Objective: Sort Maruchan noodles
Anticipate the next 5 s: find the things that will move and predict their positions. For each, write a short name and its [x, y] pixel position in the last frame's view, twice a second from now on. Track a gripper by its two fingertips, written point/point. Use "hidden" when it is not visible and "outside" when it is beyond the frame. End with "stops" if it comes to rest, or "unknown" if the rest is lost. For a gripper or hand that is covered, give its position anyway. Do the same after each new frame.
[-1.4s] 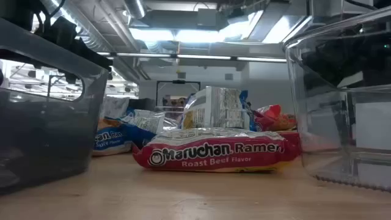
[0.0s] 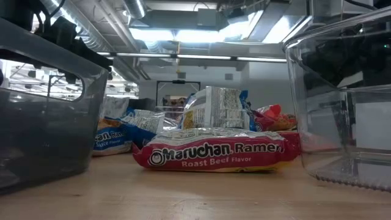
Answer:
blue Maruchan ramen packet: [216, 112] [216, 112] [216, 112] [216, 112] [216, 112] [216, 112] [218, 113] [214, 106] [185, 70] [165, 45] [159, 39]
robot's left gripper: [111, 70]/[112, 64] [111, 70]/[112, 64] [112, 60]/[113, 53] [92, 2]/outside [95, 4]/outside [125, 10]/outside [125, 23]/[122, 2] [125, 25]/[123, 4] [127, 23]/[127, 3] [134, 40]/[133, 16] [145, 47]/[143, 22]
robot's right gripper: [302, 59]/[299, 65] [300, 58]/[299, 65] [300, 49]/[299, 59] [301, 33]/[299, 43] outside/[267, 15] [218, 38]/[218, 63] [202, 93]/[204, 113] [216, 108]/[215, 114] [181, 56]/[181, 57] [165, 28]/[165, 28] [159, 19]/[159, 19]

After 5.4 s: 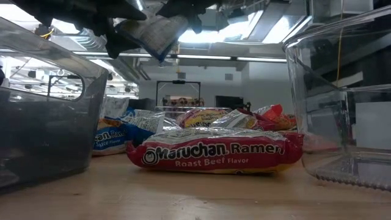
blue Maruchan ramen packet: [153, 32] [153, 27] [153, 21] [127, 14] [84, 6] [49, 14] [26, 46] [18, 82] [11, 116] [8, 138] [14, 138]
robot's left gripper: [149, 45]/[146, 19] [149, 42]/[149, 29] [148, 38]/[147, 27] [136, 14]/[131, 1] outside outside outside outside outside outside outside
robot's right gripper: [156, 14]/[156, 14] [153, 9]/[153, 9] outside/[158, 2] outside outside outside outside outside outside outside outside

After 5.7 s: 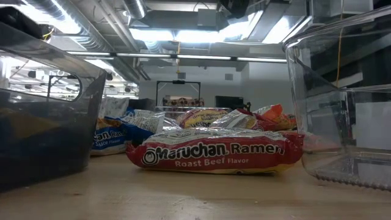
blue Maruchan ramen packet: [148, 126] [148, 126] [148, 126] [148, 126] [149, 127] [149, 127] [150, 127] [148, 119] [144, 105] [137, 54] [129, 4]
robot's left gripper: outside outside outside outside [99, 29]/[102, 13] [97, 34]/[98, 15] [92, 26]/[92, 6] [92, 21]/[93, 0] [95, 16]/outside [91, 5]/outside [88, 21]/outside
robot's right gripper: outside outside outside outside outside/[193, 19] [156, 66]/[160, 79] [143, 110]/[146, 118] [152, 125]/[153, 128] [144, 85]/[144, 85] [134, 10]/[134, 11] outside

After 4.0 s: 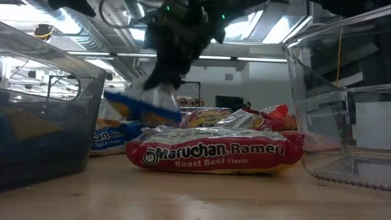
blue Maruchan ramen packet: [144, 105] [137, 54] [129, 4] hidden hidden hidden hidden hidden hidden hidden hidden
robot's left gripper: [95, 16]/outside [91, 5]/outside [88, 21]/outside [95, 7]/outside outside outside outside outside outside stops
robot's right gripper: [144, 85]/[144, 85] [134, 10]/[134, 11] outside outside outside outside outside outside outside outside outside

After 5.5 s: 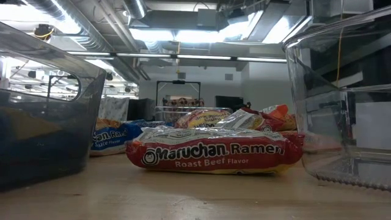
blue Maruchan ramen packet: hidden hidden [46, 101] [46, 101] [46, 101] [46, 101] [46, 101] [46, 101] [46, 101] [48, 98] [77, 82]
robot's left gripper: outside outside outside outside [55, 33]/[55, 16] [49, 84]/[52, 62] [43, 111]/[52, 85] [36, 119]/[48, 89] [32, 124]/[52, 92] [52, 100]/[62, 84] [84, 56]/[85, 54]

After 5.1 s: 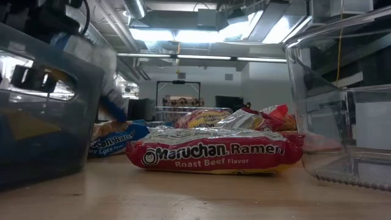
blue Maruchan ramen packet: [84, 78] [101, 36] [90, 1] [34, 22] [9, 22] [8, 28] [8, 33] [15, 35] [33, 30] [44, 38] [34, 40]
robot's left gripper: [90, 45]/[91, 43] [99, 0]/outside outside outside outside outside outside outside outside outside outside

